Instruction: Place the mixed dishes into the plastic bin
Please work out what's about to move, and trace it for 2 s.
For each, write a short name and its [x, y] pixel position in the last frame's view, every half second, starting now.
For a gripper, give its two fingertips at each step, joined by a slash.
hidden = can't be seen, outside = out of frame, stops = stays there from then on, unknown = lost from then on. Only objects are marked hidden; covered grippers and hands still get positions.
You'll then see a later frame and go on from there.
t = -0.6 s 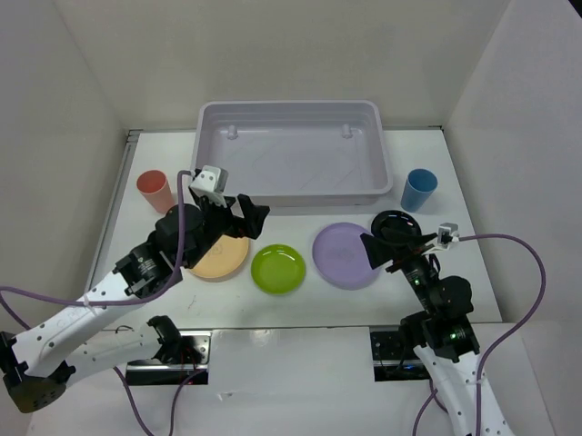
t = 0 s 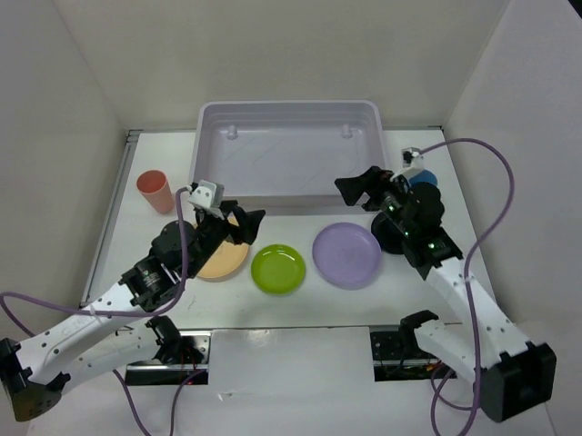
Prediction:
robot's left gripper: [238, 200]/[262, 209] [246, 204]/[265, 208] [201, 153]/[226, 151] [178, 166]/[205, 163] [179, 172]/[208, 170]
robot's right gripper: [337, 179]/[359, 181] [343, 185]/[365, 190] [416, 152]/[436, 170] [437, 178]/[446, 189] [429, 193]/[429, 193]

